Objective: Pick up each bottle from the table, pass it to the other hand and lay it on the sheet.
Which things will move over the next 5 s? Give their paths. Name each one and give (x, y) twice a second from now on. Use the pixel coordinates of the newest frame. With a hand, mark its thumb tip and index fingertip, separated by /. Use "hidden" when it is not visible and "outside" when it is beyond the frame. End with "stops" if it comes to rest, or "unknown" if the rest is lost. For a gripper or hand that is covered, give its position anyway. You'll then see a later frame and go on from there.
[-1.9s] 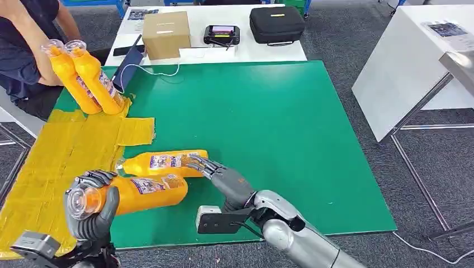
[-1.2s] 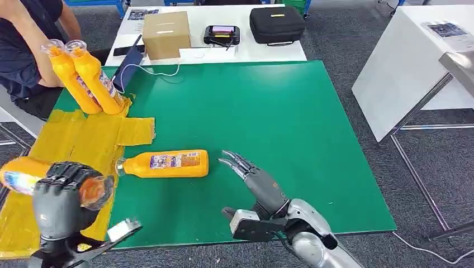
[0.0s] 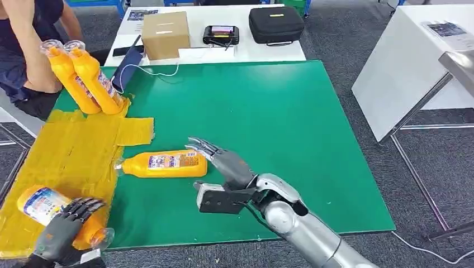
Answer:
orange detergent bottle: (61, 215) (48, 218) (68, 208) (63, 201) (7, 126) (45, 79) (48, 79) (51, 79) stops
left robot hand: (89, 238)/(104, 203) (73, 234)/(85, 196) (106, 227)/(110, 184) (44, 221)/(60, 178) (31, 227)/(24, 171) (15, 252)/(10, 172) (38, 234)/(42, 159) (61, 217)/(74, 147) (80, 207)/(91, 144) (83, 199)/(82, 143) (94, 184)/(92, 139)
right robot hand: (196, 184)/(185, 146) (190, 183)/(181, 145) (227, 192)/(216, 154) (192, 173)/(184, 134) (178, 150)/(163, 108) (190, 152)/(179, 110) (208, 160)/(204, 116) (227, 168)/(229, 122) (238, 168)/(238, 123) (244, 175)/(245, 128) (251, 179)/(247, 131)
human hand: outside (24, 144)/(39, 135) (43, 176)/(20, 199) (37, 171)/(21, 200) (22, 113)/(16, 129) (53, 101)/(65, 112) (80, 78)/(90, 86) (108, 54)/(116, 60) (109, 56)/(116, 61) outside outside

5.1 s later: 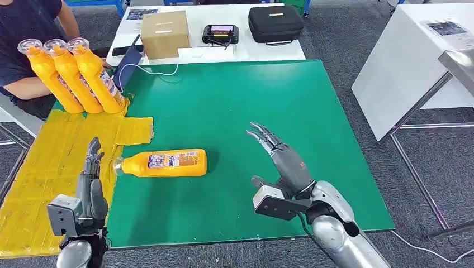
left robot hand: (96, 181)/(96, 138) (94, 172)/(92, 140) (89, 164)/(87, 137) (85, 164)/(83, 139) (81, 169)/(81, 144) (64, 181)/(66, 153) (31, 203)/(32, 161) (33, 215)/(33, 157) (54, 205)/(52, 143) (68, 193)/(67, 132) (57, 200)/(59, 139)
right robot hand: (253, 179)/(247, 132) (241, 190)/(233, 138) (237, 195)/(227, 143) (235, 197)/(225, 143) (235, 199)/(223, 144) (228, 201)/(214, 145) (208, 202)/(200, 143) (198, 206)/(200, 145) (215, 204)/(227, 143) (240, 200)/(261, 138) (239, 195)/(257, 131)

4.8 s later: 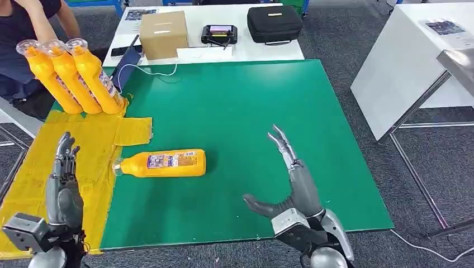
left robot hand: (64, 192)/(67, 133) (45, 211)/(48, 149) (45, 202)/(46, 141) (56, 181)/(54, 130) (45, 187)/(44, 138) (40, 189)/(40, 142) (41, 180)/(44, 137) (41, 166)/(49, 131) (51, 159)/(61, 128) (75, 161)/(84, 130) (98, 162)/(107, 133)
right robot hand: (244, 197)/(267, 134) (233, 192)/(241, 127) (247, 188)/(237, 128) (252, 201)/(241, 139) (234, 200)/(228, 133) (225, 202)/(220, 131) (226, 203)/(221, 133) (222, 198)/(225, 129) (222, 196)/(228, 127) (230, 196)/(229, 130) (238, 196)/(229, 132)
human hand: outside outside outside (81, 14)/(95, 40) (91, 17)/(102, 39) (99, 20)/(105, 41) (100, 22)/(104, 45) outside outside outside outside

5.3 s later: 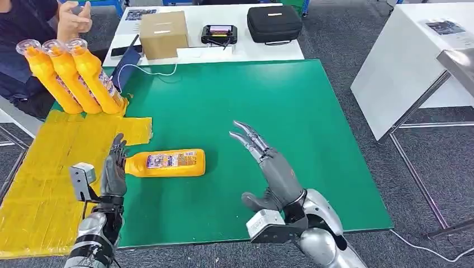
orange detergent bottle: (164, 164) (164, 164) (187, 163) (209, 163) (209, 163) (209, 163) (209, 163) (212, 162) (219, 162) (228, 166) (234, 167)
left robot hand: (113, 163)/(121, 134) (83, 155)/(88, 128) (70, 152)/(74, 123) (65, 149)/(70, 117) (77, 141)/(88, 101) (89, 133)/(106, 86) (98, 132)/(115, 84) (103, 131)/(121, 83) (105, 130)/(124, 81) (105, 131)/(124, 81) (104, 134)/(122, 85)
right robot hand: (242, 196)/(230, 133) (250, 202)/(238, 139) (245, 197)/(241, 134) (238, 188)/(242, 126) (236, 175)/(235, 123) (234, 163)/(228, 120) (225, 183)/(212, 143) (222, 184)/(211, 151) (226, 177)/(219, 152) (236, 180)/(233, 152) (246, 183)/(246, 152)
human hand: (77, 4)/(90, 21) (26, 7)/(21, 5) (72, 71)/(74, 78) (128, 135)/(141, 154) outside outside outside outside outside outside outside

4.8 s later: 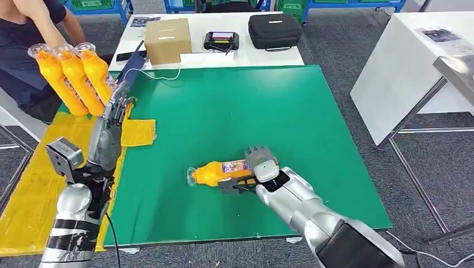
orange detergent bottle: (234, 170) (234, 162) (235, 153) (231, 126) (204, 133) (158, 155) (146, 170) (134, 184) (113, 177) (89, 163) (92, 187)
left robot hand: (106, 133)/(123, 84) (102, 134)/(120, 86) (98, 135)/(116, 88) (106, 157)/(107, 105) (128, 177)/(111, 125) (151, 186)/(123, 140) (150, 192)/(128, 147) (150, 197)/(133, 153) (135, 189)/(125, 146) (118, 177)/(113, 136) (113, 199)/(115, 161)
right robot hand: (244, 184)/(245, 153) (249, 182)/(248, 151) (255, 180)/(251, 149) (233, 167)/(247, 136) (211, 176)/(225, 138) (182, 194)/(186, 150) (176, 203)/(174, 162) (169, 211)/(162, 173) (205, 201)/(200, 156) (253, 185)/(251, 132) (270, 175)/(263, 124)

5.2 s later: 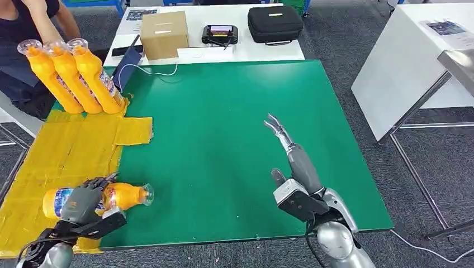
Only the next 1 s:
left robot hand: (113, 211)/(117, 175) (76, 202)/(79, 157) (46, 194)/(49, 143)
right robot hand: (273, 171)/(264, 122) (257, 173)/(252, 121) (244, 174)/(241, 120)

